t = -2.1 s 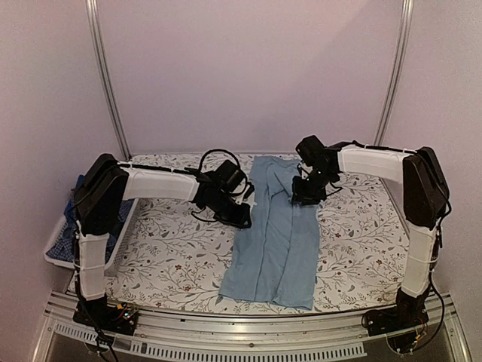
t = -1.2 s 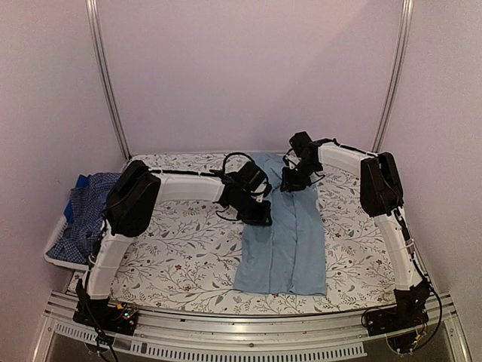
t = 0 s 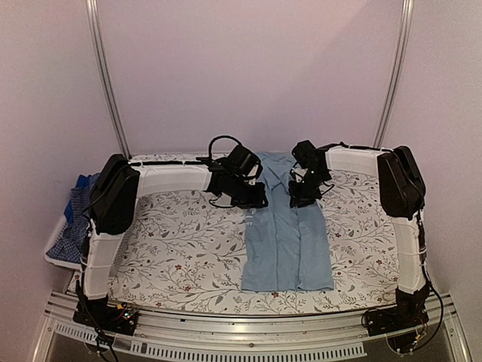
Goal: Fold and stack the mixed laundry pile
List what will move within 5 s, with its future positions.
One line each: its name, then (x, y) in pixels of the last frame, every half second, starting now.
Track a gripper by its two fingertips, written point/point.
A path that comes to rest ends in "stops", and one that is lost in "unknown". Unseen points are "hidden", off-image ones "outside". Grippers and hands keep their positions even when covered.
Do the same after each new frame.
light blue t-shirt: (285, 223) (285, 223) (285, 223) (285, 223) (283, 223) (278, 222) (278, 222) (278, 222) (278, 226) (278, 221) (279, 207)
robot's left gripper: (260, 205)/(267, 204) (260, 205)/(267, 204) (260, 205)/(267, 204) (259, 219)/(266, 219) (251, 218)/(257, 218) (229, 222)/(240, 224) (212, 276)/(221, 276) (227, 285)/(233, 285) (232, 292)/(232, 292) (247, 271)/(247, 271) (255, 213)/(255, 213)
robot's right gripper: (292, 206)/(299, 206) (298, 208)/(298, 207) (290, 207)/(293, 207) (295, 200)/(304, 203) (292, 224)/(298, 226) (288, 213)/(298, 217) (320, 272)/(330, 277) (311, 286)/(318, 289) (308, 298)/(309, 298) (298, 272)/(299, 273) (302, 217)/(303, 218)

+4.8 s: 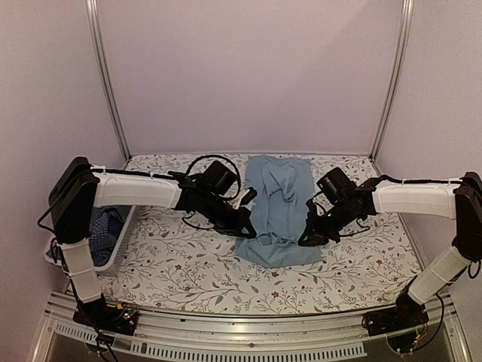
light blue t-shirt: (279, 213) (279, 201) (279, 198) (279, 198) (279, 198) (279, 198) (279, 198) (279, 198) (276, 198) stops
robot's left gripper: (254, 236)/(254, 236) (253, 193)/(253, 193) (253, 191)/(253, 191) (241, 184)/(249, 181) (245, 193)/(248, 192) (263, 190)/(265, 189) (252, 187)/(256, 185) (258, 234)/(262, 232) (232, 223)/(236, 221) (225, 225)/(230, 223) (233, 229)/(233, 229)
robot's right gripper: (300, 244)/(301, 244) (299, 199)/(300, 200) (301, 194)/(302, 195) (296, 181)/(308, 188) (291, 192)/(299, 197) (288, 201)/(295, 206) (284, 211)/(291, 216) (286, 234)/(291, 240) (301, 223)/(307, 229) (306, 234)/(315, 240) (308, 235)/(309, 236)

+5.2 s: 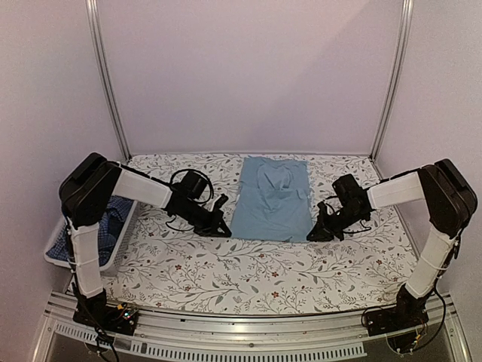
light blue t-shirt: (273, 201) (270, 214) (270, 216) (269, 228) (267, 239) (265, 230) (265, 229) (266, 229) (268, 227) (271, 222) (270, 223)
robot's left gripper: (230, 235)/(230, 235) (221, 248)/(221, 248) (228, 185)/(228, 185) (235, 202)/(235, 202) (223, 223)/(223, 223) (224, 204)/(224, 204) (206, 198)/(216, 192) (251, 206)/(258, 203) (235, 198)/(241, 191) (250, 182)/(256, 177) (253, 243)/(260, 236)
robot's right gripper: (308, 239)/(309, 239) (318, 250)/(319, 250) (313, 190)/(314, 191) (302, 204)/(302, 204) (307, 222)/(307, 223) (303, 205)/(303, 206) (306, 188)/(318, 198) (269, 198)/(277, 208) (281, 193)/(287, 206) (270, 181)/(276, 199) (273, 231)/(280, 250)

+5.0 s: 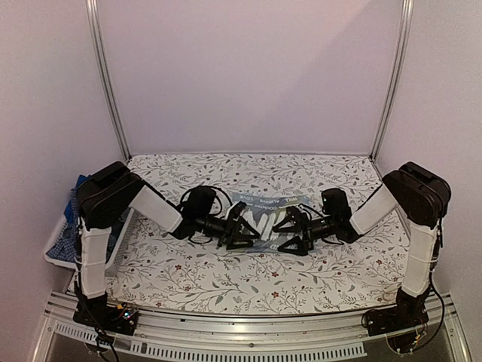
light blue t-shirt: (270, 223) (286, 227) (286, 228) (268, 222) (263, 221) (263, 221) (263, 221) (264, 223) (265, 224) (275, 225) (317, 214)
robot's left gripper: (251, 244)/(258, 236) (231, 225)/(238, 218) (270, 193)/(277, 188) (238, 204)/(246, 197) (255, 184)/(266, 191) (286, 233)/(290, 244) (294, 243)/(294, 244) (299, 238)/(299, 238) (297, 239)/(297, 239) (281, 209)/(295, 235) (259, 197)/(277, 219)
robot's right gripper: (275, 232)/(281, 251) (292, 213)/(295, 235) (299, 191)/(304, 208) (276, 189)/(282, 204) (302, 149)/(306, 166) (309, 203)/(317, 222) (311, 219)/(320, 238) (295, 224)/(303, 244) (288, 217)/(291, 228) (293, 222)/(294, 223) (337, 205)/(338, 206)

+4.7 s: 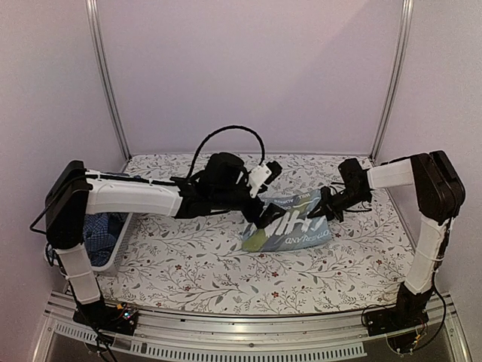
light blue t-shirt: (287, 223) (344, 206) (388, 187) (352, 196) (293, 213) (280, 217) (281, 219) (274, 238) (271, 247) stops
robot's left gripper: (267, 191)/(285, 214) (250, 198)/(269, 220) (229, 201)/(248, 223) (213, 200)/(234, 217) (186, 192)/(209, 195) (197, 186)/(217, 183) (262, 223)/(277, 224) (232, 252)/(244, 253) (231, 195)/(241, 200) (242, 215)/(247, 221) (245, 216)/(251, 225)
robot's right gripper: (309, 217)/(310, 218) (359, 190)/(361, 190) (401, 162)/(403, 162) (322, 189)/(323, 189) (258, 222)/(263, 221) (258, 162)/(271, 168) (283, 213)/(296, 218) (267, 252)/(280, 257) (288, 201)/(297, 202) (292, 225)/(301, 225) (292, 229)/(301, 228)

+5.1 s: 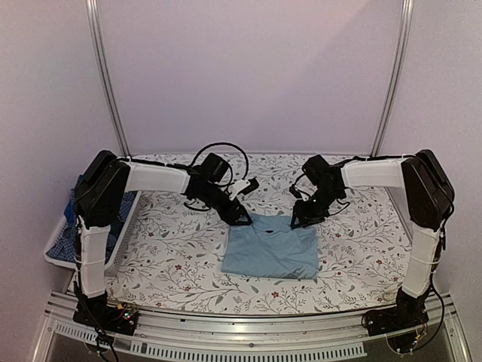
light blue t-shirt: (271, 247) (271, 246) (270, 242) (269, 239) (267, 237) (268, 237) (276, 234) (306, 224) (314, 222) (324, 216) (347, 202)
robot's left gripper: (245, 215)/(251, 224) (247, 217)/(251, 223) (245, 216)/(246, 216) (241, 210)/(241, 210) (216, 185)/(236, 196) (195, 175)/(218, 178) (186, 178)/(210, 179) (183, 169)/(207, 171) (186, 170)/(209, 171) (185, 165)/(209, 166) (185, 162)/(209, 163)
robot's right gripper: (292, 228)/(301, 226) (289, 229)/(296, 228) (294, 219)/(295, 219) (294, 214)/(296, 214) (282, 185)/(302, 183) (250, 246)/(278, 243) (263, 251)/(291, 248) (304, 229)/(331, 228) (291, 217)/(318, 209) (299, 225)/(325, 220) (332, 198)/(356, 199)

